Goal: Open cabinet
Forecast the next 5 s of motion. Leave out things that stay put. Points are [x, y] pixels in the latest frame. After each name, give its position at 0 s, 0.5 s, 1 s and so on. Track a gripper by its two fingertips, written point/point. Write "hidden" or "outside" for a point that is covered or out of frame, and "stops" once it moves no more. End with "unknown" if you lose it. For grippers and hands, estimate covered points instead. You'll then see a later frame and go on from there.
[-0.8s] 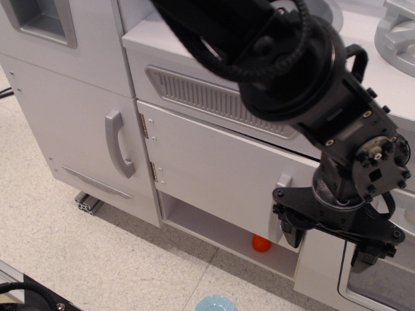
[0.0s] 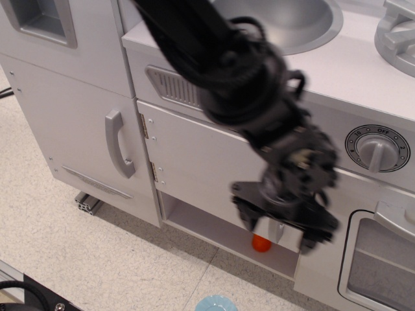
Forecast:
white cabinet door with gray handle: [226, 177] [226, 177] [226, 177] [226, 177] [217, 191] [217, 191] [217, 191] [216, 192] [208, 200] [174, 218] [116, 227]
black robot gripper: [250, 230]/[305, 253] [255, 224]/[298, 243] [260, 219]/[292, 232] [266, 213]/[285, 221] [243, 235]/[259, 242] [237, 231]/[271, 250] [261, 179]/[314, 196] [265, 181]/[313, 200] [254, 192]/[298, 214] [198, 213]/[237, 241] [155, 203]/[192, 227]

